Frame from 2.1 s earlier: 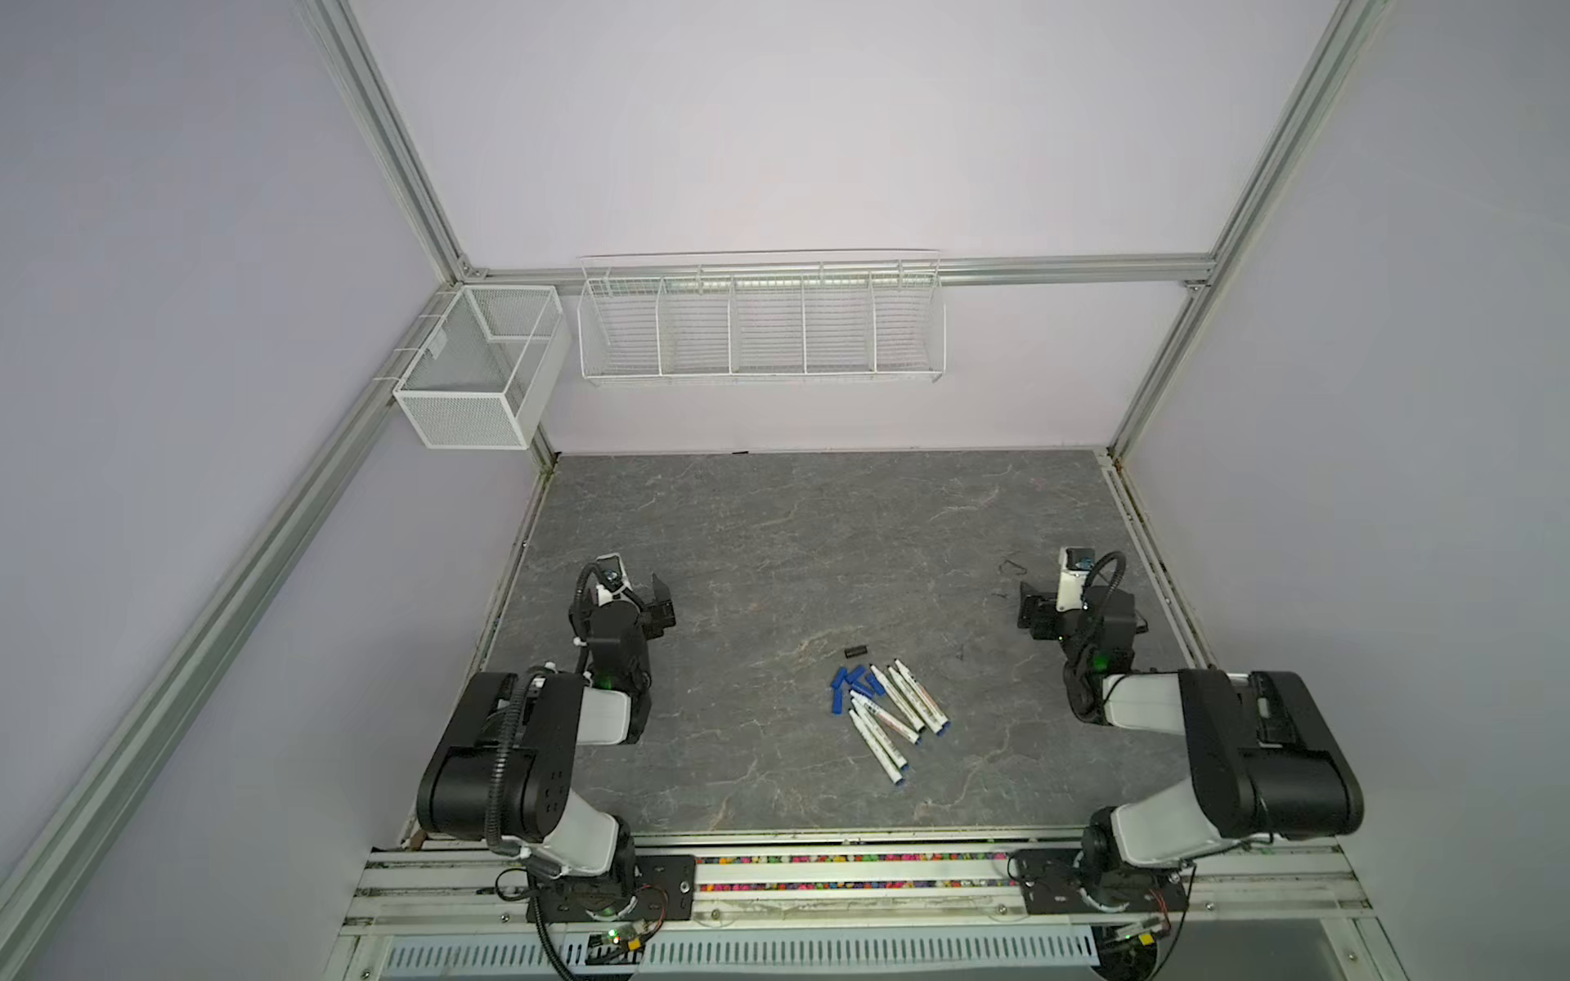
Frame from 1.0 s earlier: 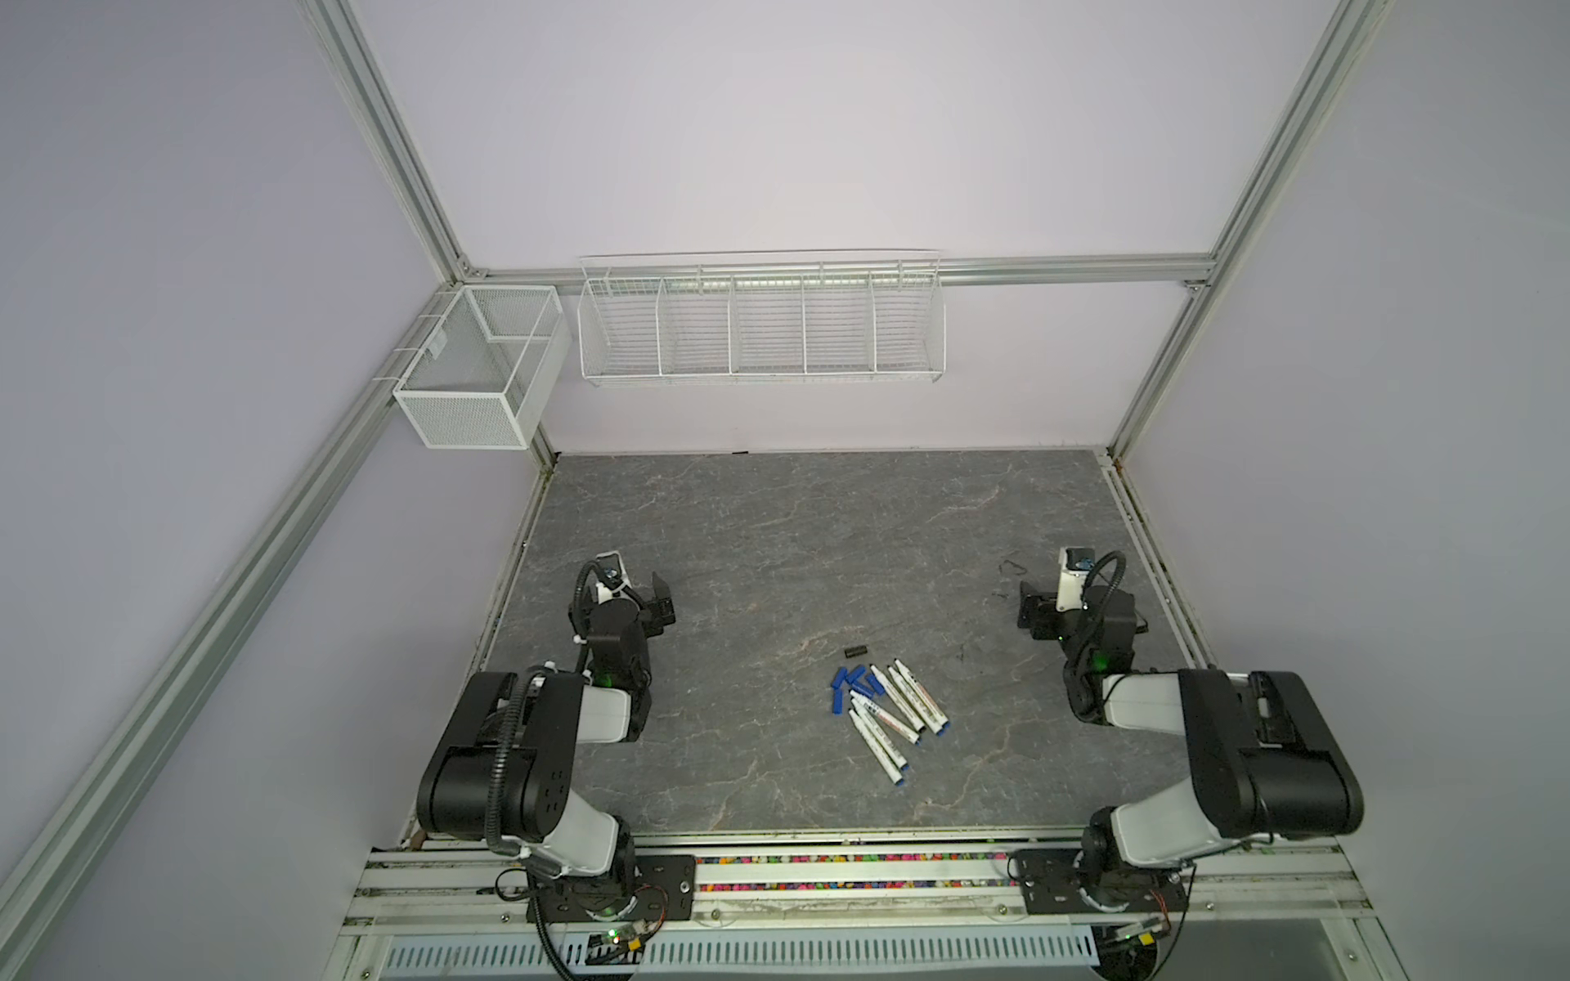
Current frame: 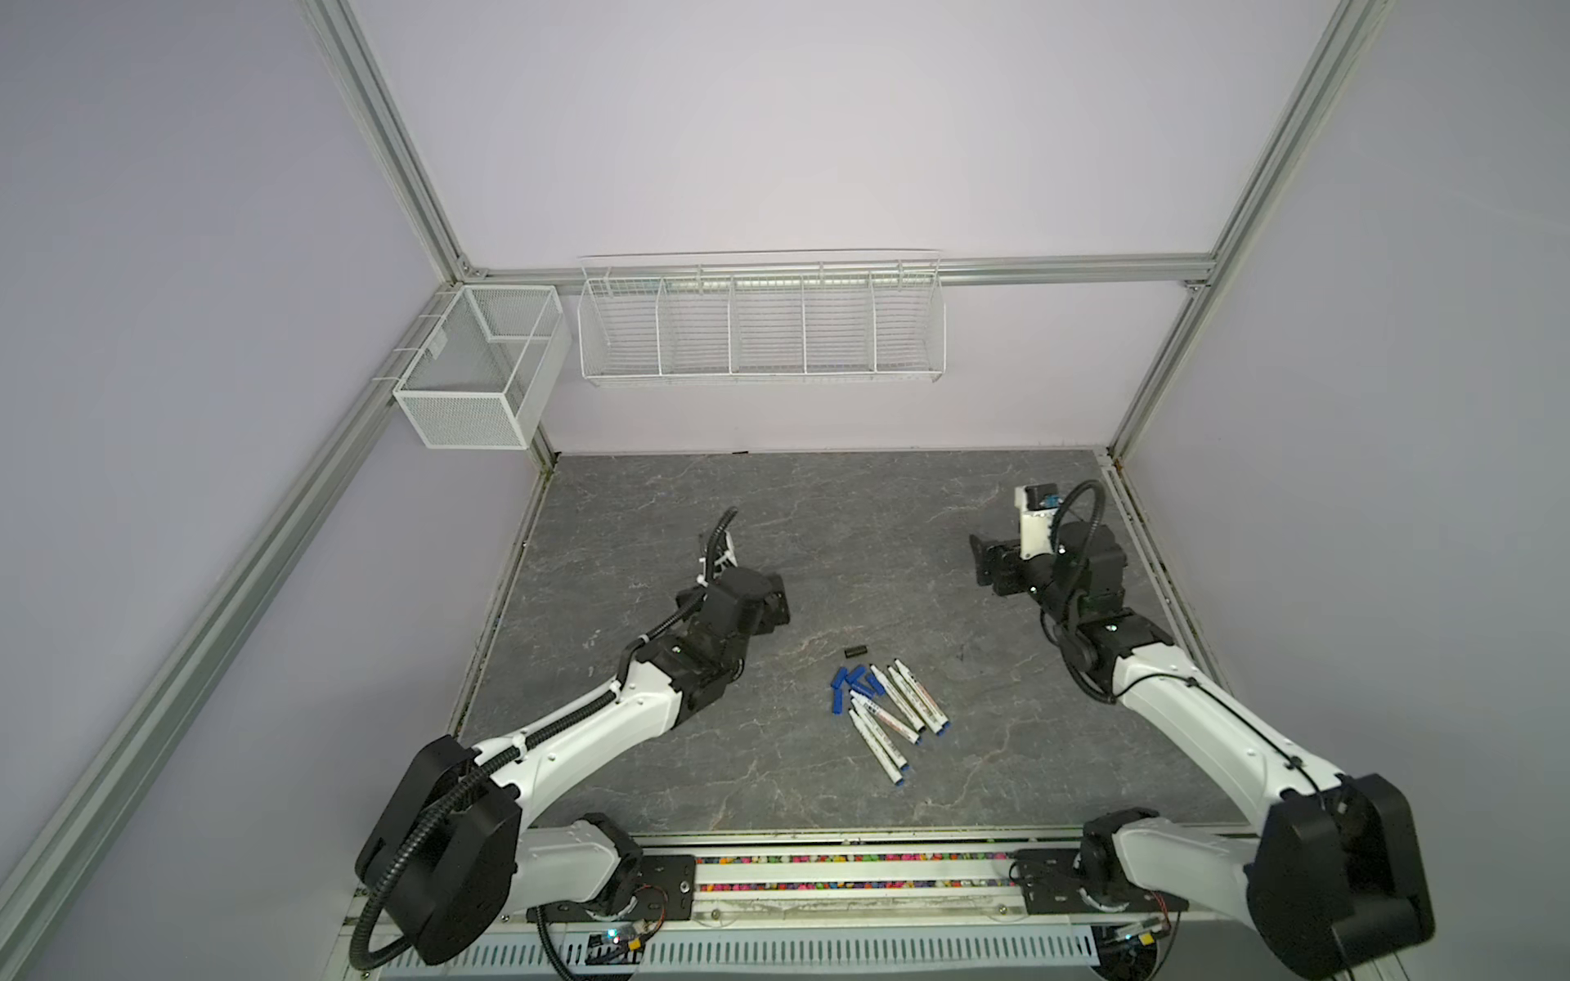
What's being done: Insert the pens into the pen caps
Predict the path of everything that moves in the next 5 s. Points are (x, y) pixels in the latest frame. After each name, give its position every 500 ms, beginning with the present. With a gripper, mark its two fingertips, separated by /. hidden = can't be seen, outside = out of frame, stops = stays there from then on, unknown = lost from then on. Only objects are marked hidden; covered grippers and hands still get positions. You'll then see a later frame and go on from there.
left gripper: (738, 579)/(782, 586) (738, 643)/(773, 662) stops
right gripper: (972, 540)/(1020, 537) (851, 746)/(881, 728) (856, 750)/(883, 736) (854, 747)/(879, 733) (854, 745)/(876, 733) (854, 744)/(876, 732) (854, 744)/(876, 731) (856, 745)/(876, 733) (860, 744)/(878, 733) (861, 741)/(874, 733) (856, 719)/(868, 711)

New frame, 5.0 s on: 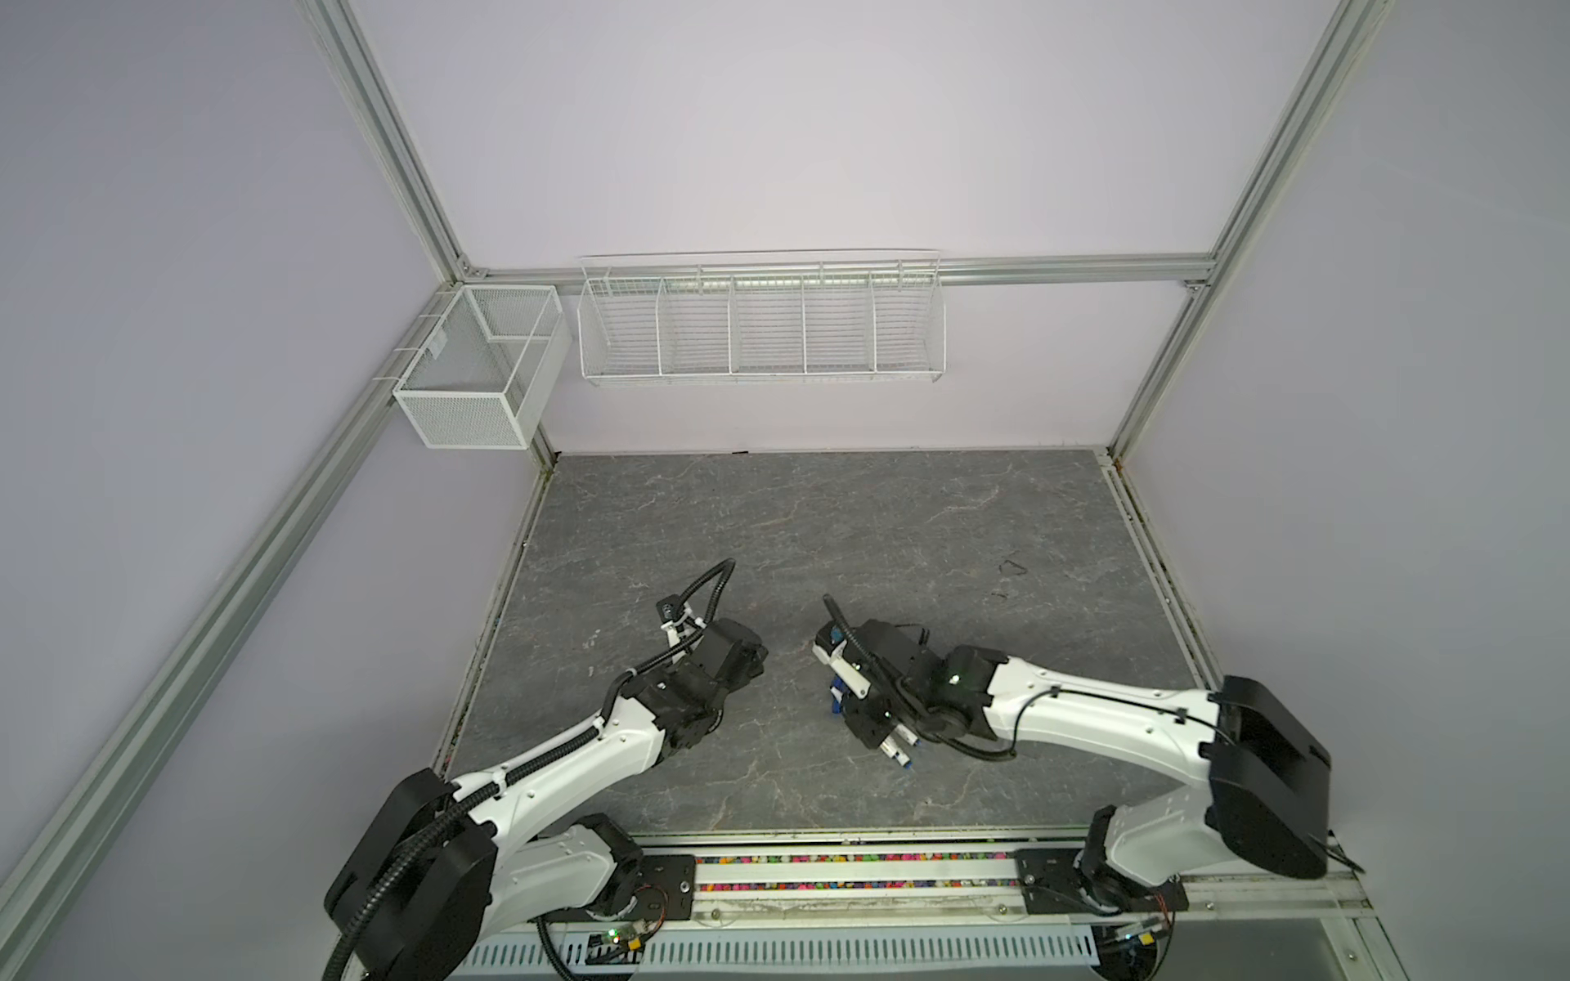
white marker pen: (868, 719) (873, 643) (866, 629) (859, 623) (832, 628) (769, 636) (741, 631) (735, 632) (734, 633) (735, 633) (746, 635)
left gripper: (734, 635)/(765, 655) (797, 641)/(810, 658) (840, 644)/(851, 658) (857, 636)/(861, 650) (833, 636)/(837, 644) (767, 642)/(780, 647) (739, 641)/(753, 643) (733, 642)/(747, 645) (731, 643)/(746, 645) (732, 643)/(747, 645) (744, 644)/(758, 647)
right gripper: (856, 719)/(868, 711) (863, 628)/(873, 623) (856, 614)/(866, 607) (851, 608)/(859, 600) (851, 623)/(860, 612) (844, 664)/(861, 651) (830, 704)/(850, 690) (828, 704)/(847, 693) (827, 704)/(846, 694) (827, 698)/(839, 693) (825, 677)/(836, 671)

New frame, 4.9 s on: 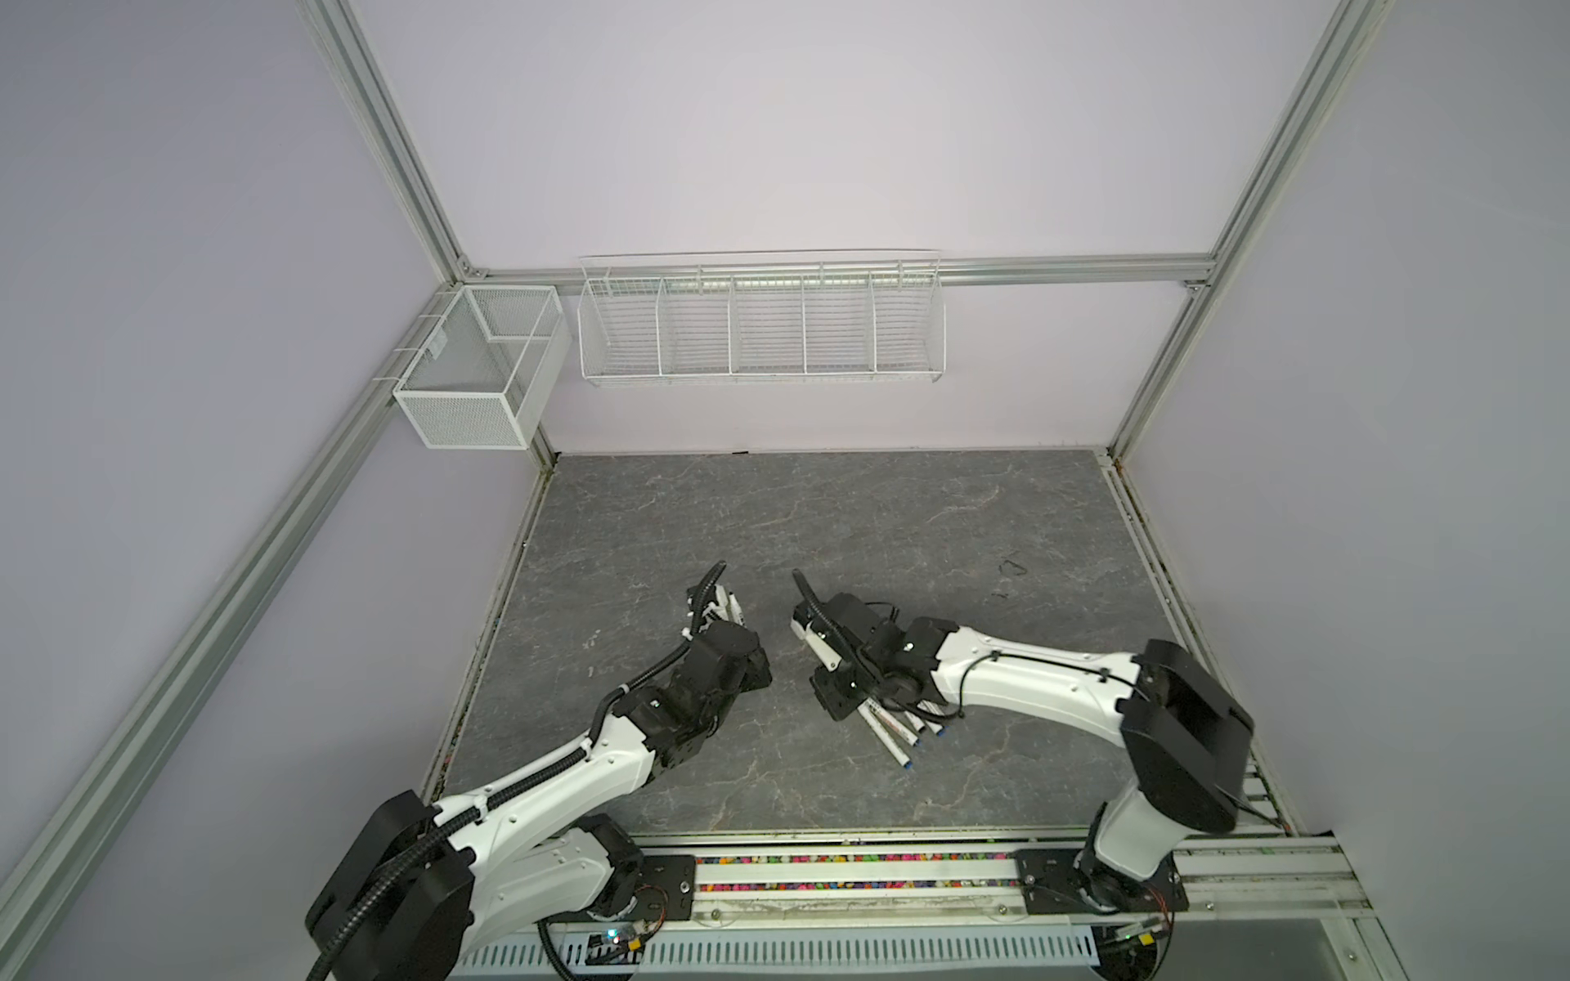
white marker pen: (738, 633) (795, 650) (829, 660) (834, 662) (836, 662) (837, 662) (839, 662) (842, 662) (846, 661) (851, 660) (855, 670)
left gripper: (736, 643)/(751, 645) (795, 655)/(805, 662) (829, 668)/(836, 678) (834, 672)/(841, 682) (836, 672)/(841, 682) (837, 672)/(842, 682) (839, 672)/(843, 682) (843, 671)/(847, 681) (849, 671)/(853, 680) (855, 670)/(858, 679) (861, 679)/(864, 689)
right gripper: (819, 687)/(832, 682) (861, 613)/(866, 603) (847, 616)/(852, 606) (841, 615)/(846, 605) (840, 612)/(845, 602) (838, 611)/(843, 601) (837, 611)/(842, 601) (841, 612)/(845, 603) (848, 615)/(852, 605) (855, 618)/(858, 608) (863, 626)/(865, 616)

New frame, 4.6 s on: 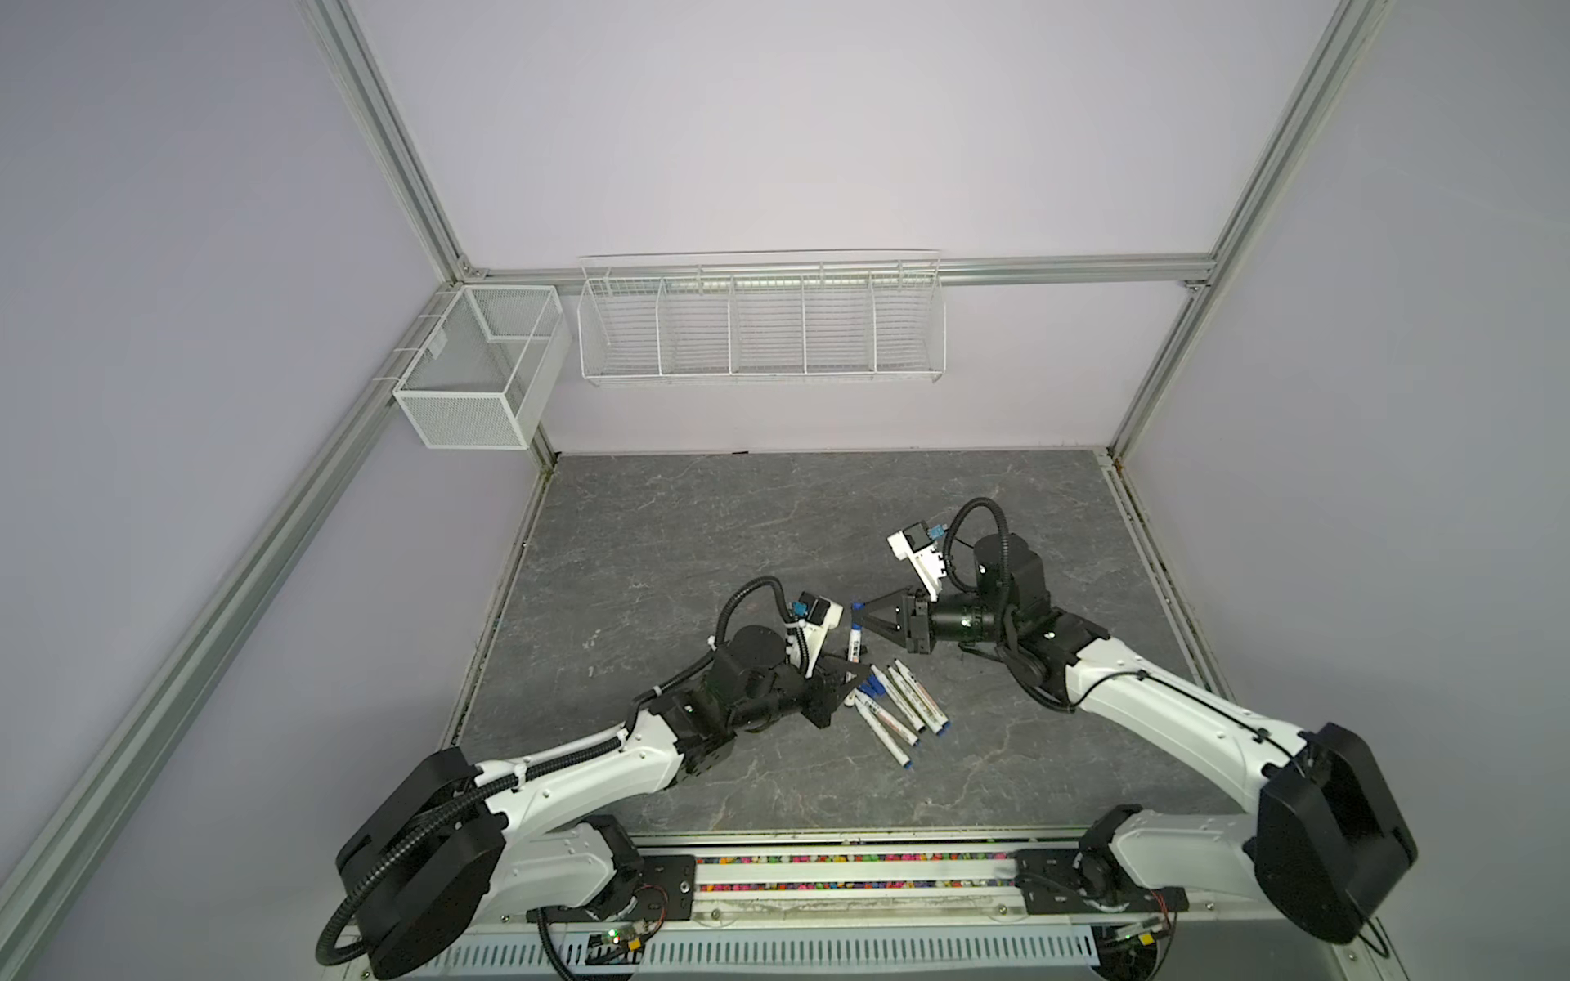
white marker pen: (851, 660) (856, 672) (860, 682) (863, 689) (866, 693) (863, 684) (856, 671) (843, 660) stops
blue pen cap: (856, 618) (862, 627) (868, 636) (873, 643) (875, 647) (872, 640) (864, 630) (851, 622) stops
left gripper: (856, 670)/(859, 679) (862, 680)/(865, 690) (869, 690)/(870, 699) (876, 699)/(876, 706) (878, 703)/(878, 710) (873, 696)/(874, 704) (863, 681)/(865, 691) (847, 670)/(850, 680) (838, 672)/(841, 681) stops
right gripper: (856, 618)/(859, 608) (864, 627)/(866, 617) (870, 636)/(872, 626) (876, 643)/(876, 633) (878, 647)/(878, 637) (874, 642)/(875, 632) (867, 631)/(869, 621) (853, 624)/(855, 614) stops

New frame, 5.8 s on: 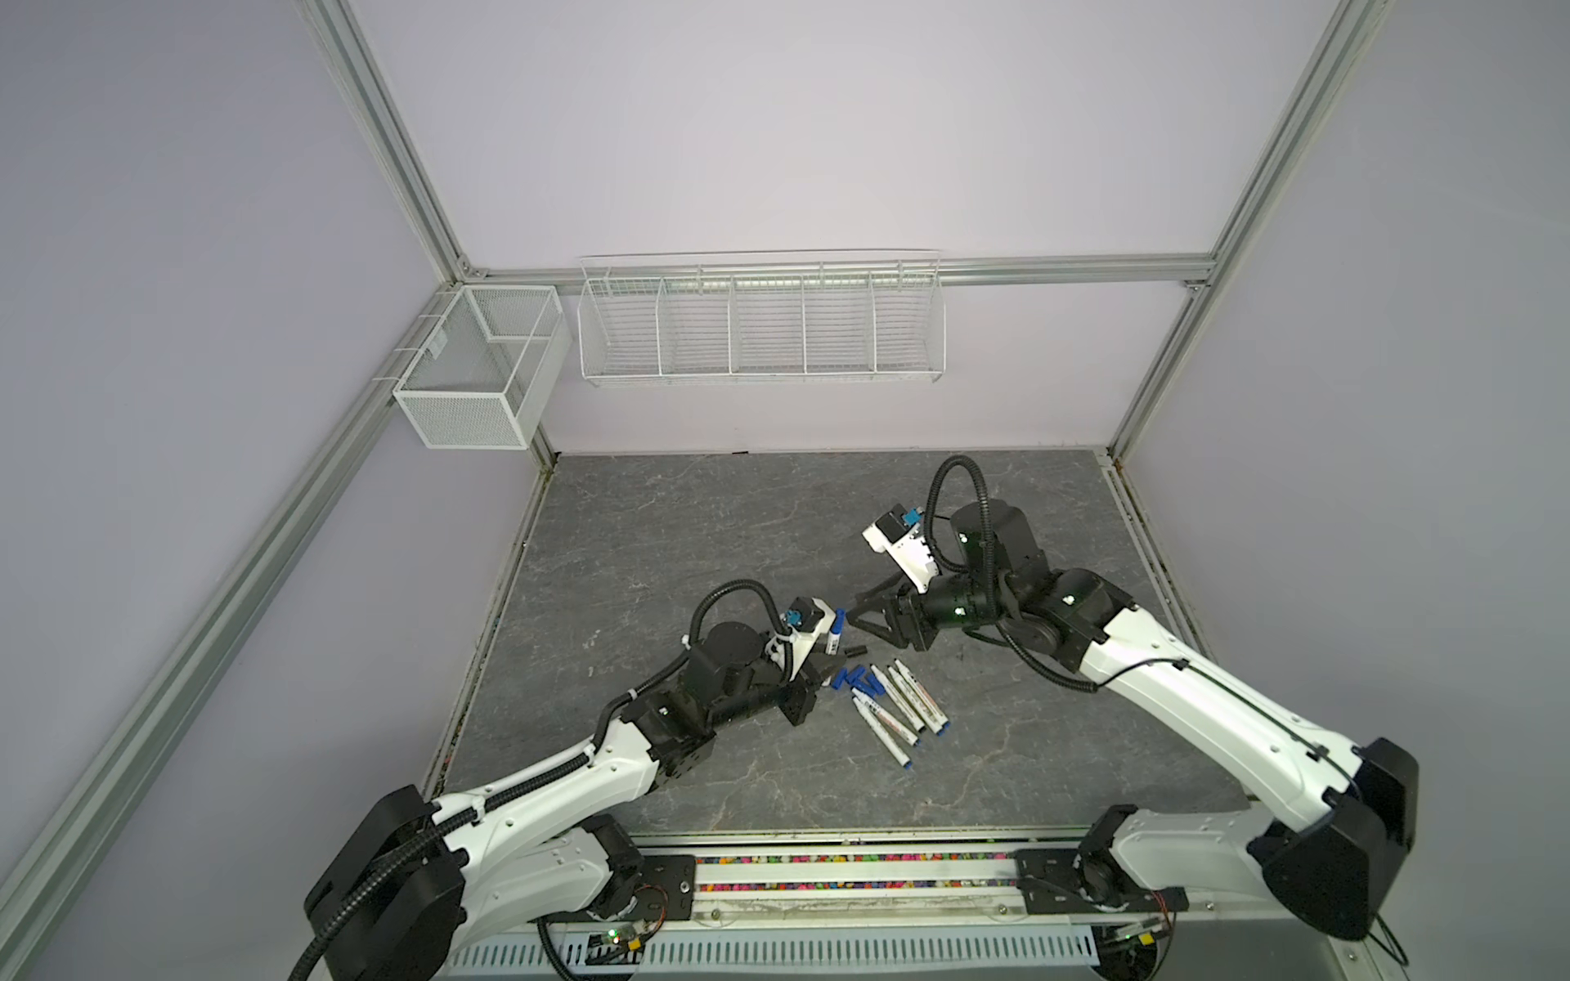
white marker pen: (829, 655) (829, 655) (828, 656) (824, 662) (822, 671) (815, 668) (816, 671) (813, 677) (812, 667) (801, 615) (796, 594)
blue pen cap: (839, 623) (839, 623) (837, 623) (838, 627) (834, 637) (819, 631) (817, 634) (815, 640) (814, 630) (797, 580) (796, 559)
left gripper: (829, 662)/(834, 672) (829, 662)/(834, 672) (828, 663)/(833, 673) (824, 669)/(829, 678) (822, 676)/(827, 686) (818, 670)/(822, 679) (823, 670)/(826, 679) (822, 669)/(824, 678) (818, 655)/(822, 664) (800, 609)/(811, 612) (792, 589)/(806, 589)
right gripper: (849, 623)/(856, 603) (837, 617)/(842, 601) (831, 610)/(835, 600) (835, 610)/(838, 601) (830, 620)/(832, 612) (814, 614)/(817, 606) (813, 617)/(815, 610) (810, 623)/(813, 616) (816, 623)/(818, 615) (835, 621)/(837, 614) (851, 624)/(854, 616)

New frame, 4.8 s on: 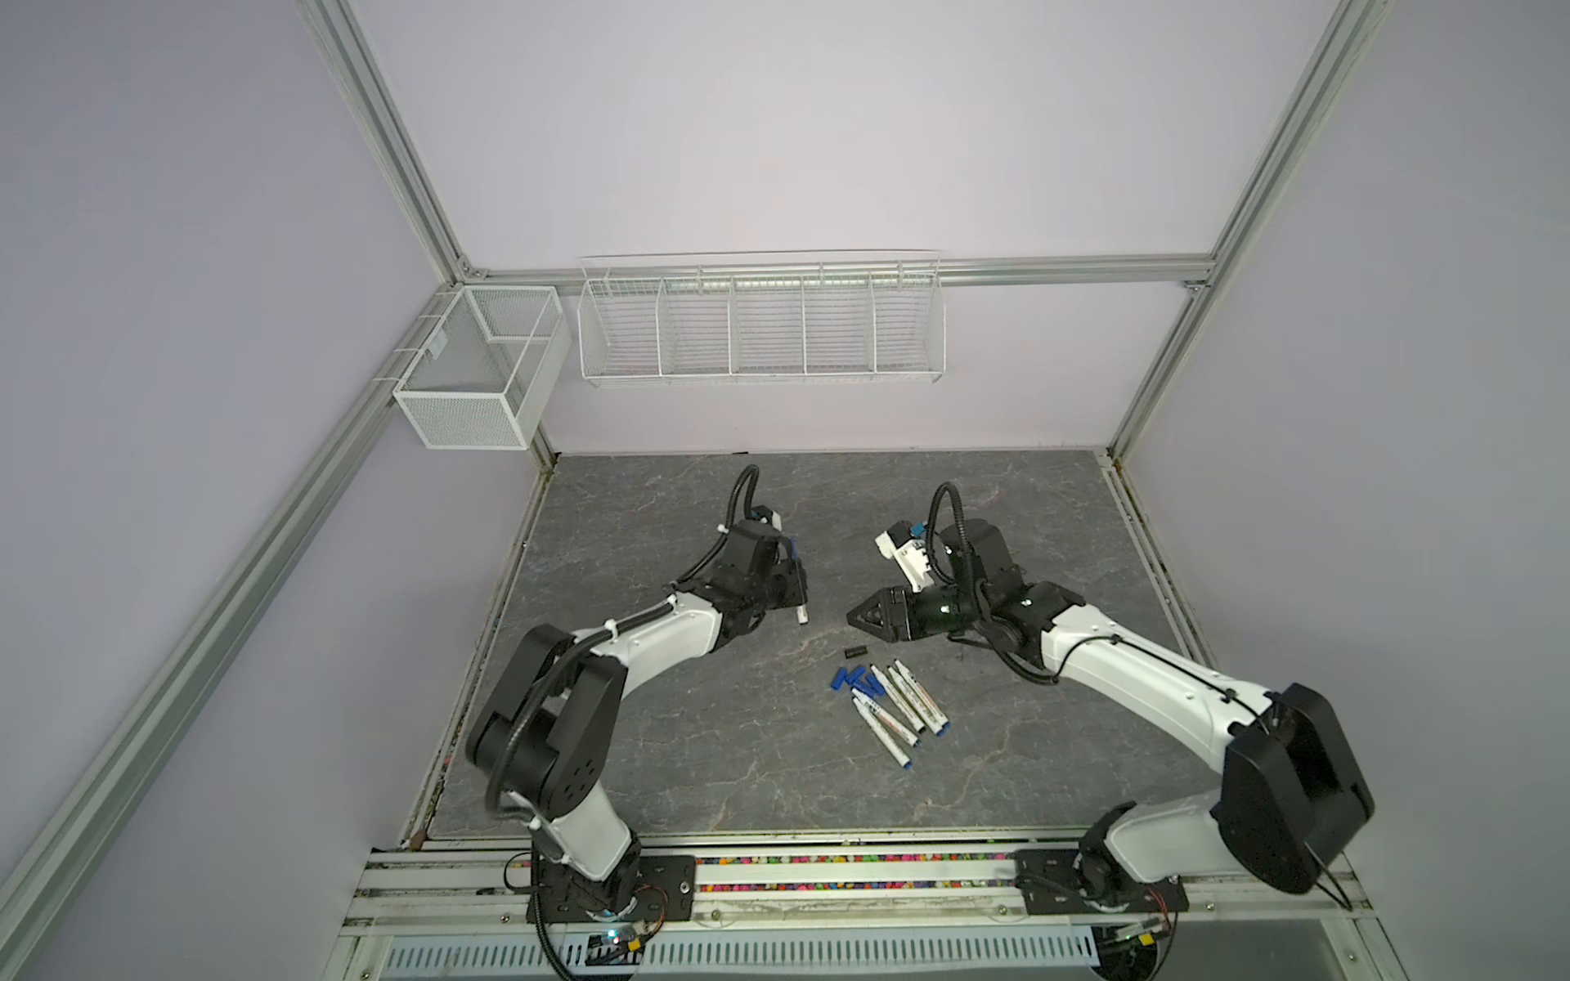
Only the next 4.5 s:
white marker pen: (881, 731) (881, 731) (881, 731) (881, 731) (881, 731) (878, 732) (869, 731) (870, 674) (872, 629) (871, 618)
left gripper: (790, 581)/(805, 581) (791, 595)/(809, 594) (783, 598)/(805, 598) (759, 609)/(782, 616) (731, 630)/(758, 645) (731, 630)/(758, 645) (734, 629)/(761, 645) (789, 625)/(809, 639) (845, 629)/(857, 643) (873, 638)/(881, 652)
right gripper: (846, 620)/(849, 613) (858, 628)/(861, 620) (868, 647)/(874, 637) (872, 692)/(884, 679) (866, 735)/(885, 721) (864, 732)/(880, 721) (855, 729)/(867, 722) (859, 670)/(869, 663) (863, 625)/(872, 618) (863, 616)/(871, 608)

